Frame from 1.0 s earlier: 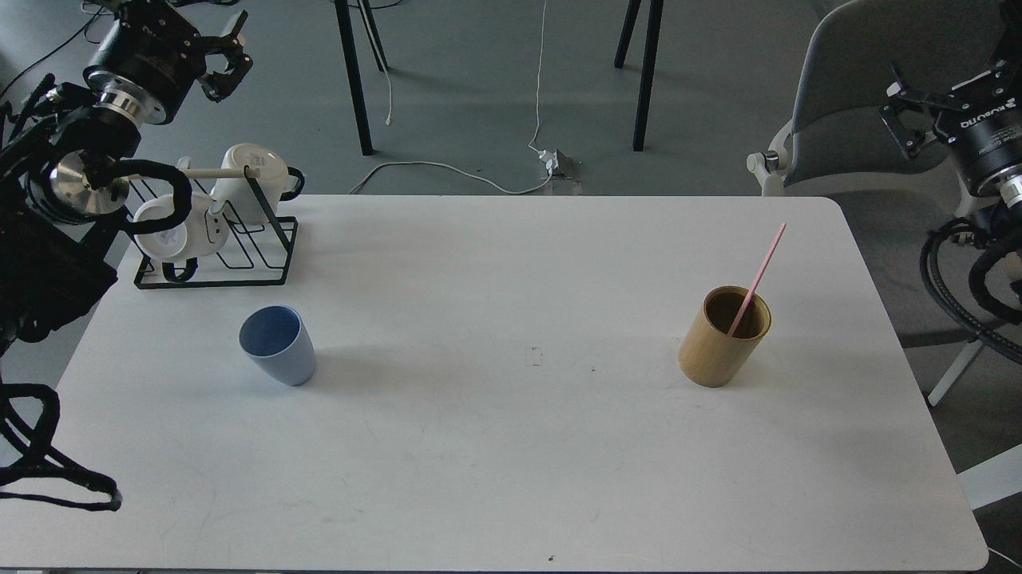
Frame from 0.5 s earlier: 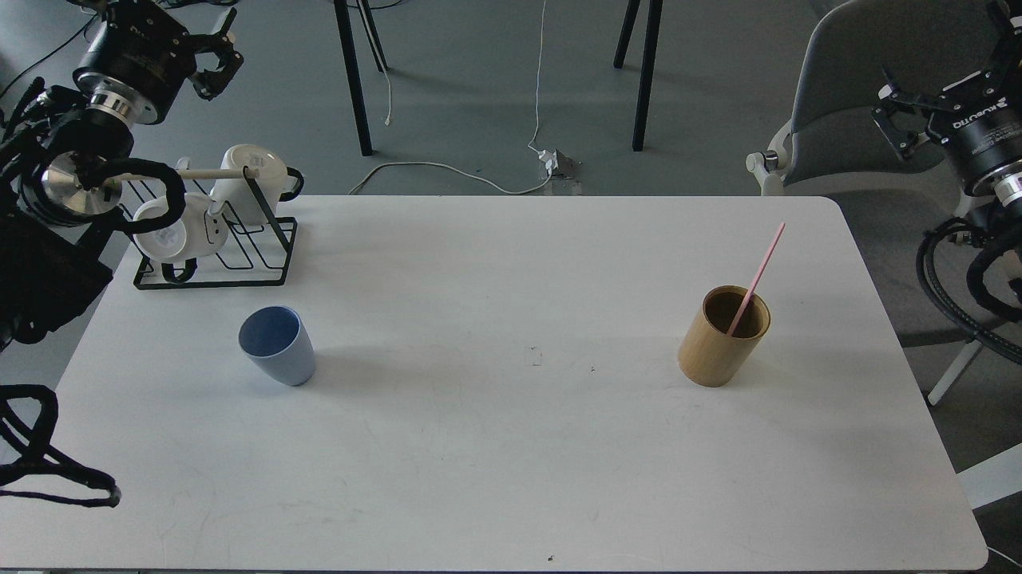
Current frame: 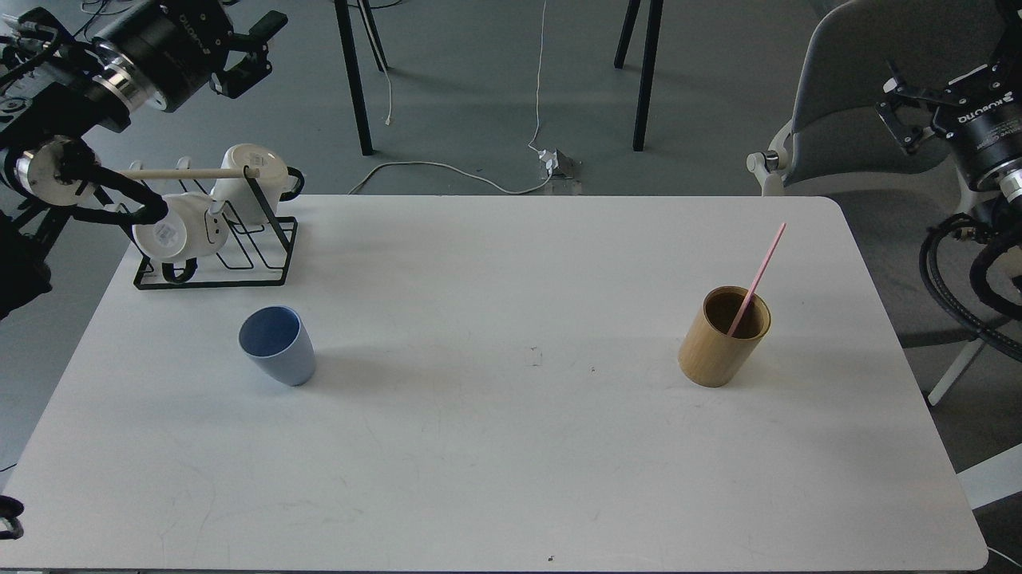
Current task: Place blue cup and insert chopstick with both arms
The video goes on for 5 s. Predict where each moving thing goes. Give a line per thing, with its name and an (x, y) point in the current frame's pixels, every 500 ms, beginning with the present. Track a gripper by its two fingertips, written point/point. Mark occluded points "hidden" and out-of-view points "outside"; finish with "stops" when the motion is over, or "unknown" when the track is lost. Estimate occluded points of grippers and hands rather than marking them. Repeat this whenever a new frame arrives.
blue cup: (278, 344) (278, 344) (278, 344) (321, 331) (431, 295) (537, 265) (582, 329) (575, 377) stops
robot's left gripper: outside/(284, 25) (369, 163)/(322, 158) (261, 303)/(219, 280) (258, 316)/(246, 311) (270, 302)/(269, 302) (508, 226)/(507, 225) (568, 296)/(567, 293) (562, 344)/(559, 340) (567, 350)/(552, 327) (633, 191)/(579, 174) outside
robot's right gripper: outside/(893, 53) (998, 1)/(899, 55) (993, 6)/(893, 58) (1020, 40)/(922, 86) outside/(929, 86) outside/(999, 91) outside outside outside outside outside

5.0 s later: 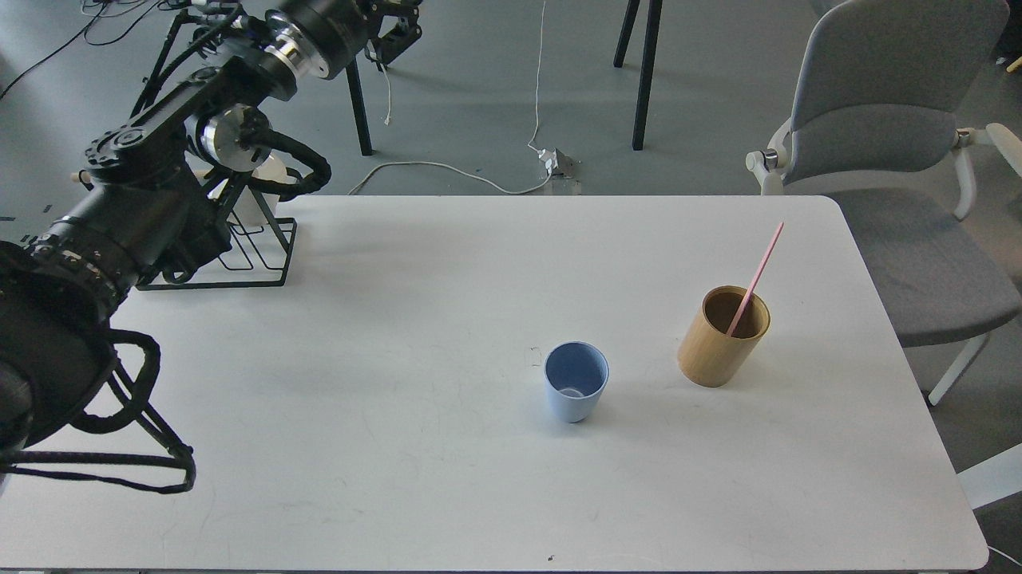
pink chopstick: (747, 295) (747, 295) (747, 295) (747, 295) (743, 282) (775, 127) (585, 205) (568, 259) (568, 309) (572, 333) (573, 333)
robot's left gripper: outside outside/(294, 3) outside/(257, 31) outside/(251, 27) outside/(246, 20) outside/(221, 13) outside/(218, 10) outside/(215, 8) outside/(205, 7) stops
robot's right gripper: outside (842, 88)/(860, 139) (775, 261)/(812, 262) (744, 269)/(754, 269) (737, 258)/(737, 258) (775, 92)/(775, 92) (562, 175)/(562, 175) (569, 267)/(570, 267) (550, 284)/(557, 281) (559, 279)/(590, 267) (698, 17)/(724, 66)

